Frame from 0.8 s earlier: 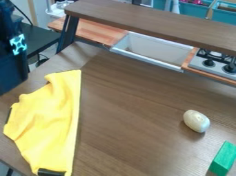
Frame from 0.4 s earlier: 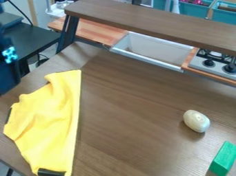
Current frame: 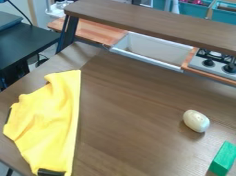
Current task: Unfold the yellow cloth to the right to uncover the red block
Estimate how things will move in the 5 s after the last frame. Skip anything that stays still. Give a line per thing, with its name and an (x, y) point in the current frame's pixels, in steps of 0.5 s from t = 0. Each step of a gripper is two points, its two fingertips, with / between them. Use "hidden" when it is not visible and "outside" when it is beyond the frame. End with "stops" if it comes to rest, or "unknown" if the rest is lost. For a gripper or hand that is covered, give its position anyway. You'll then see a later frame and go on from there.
black robot gripper: outside outside (0, 112)/(6, 107) (0, 121)/(17, 115) (0, 124)/(19, 119) (0, 124)/(18, 120) (0, 123)/(18, 121) (7, 122)/(15, 121) (7, 118)/(13, 117) (9, 108)/(15, 107) (32, 94)/(38, 93)

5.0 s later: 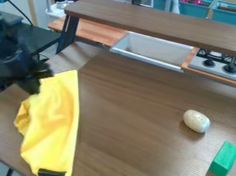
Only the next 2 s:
yellow cloth: (51, 122) (54, 123) (62, 115) (77, 115) (84, 117)
black robot gripper: (32, 94)/(38, 93) (66, 85)/(72, 84) (95, 83)/(101, 82) (117, 82)/(123, 81) (135, 82)/(140, 80)

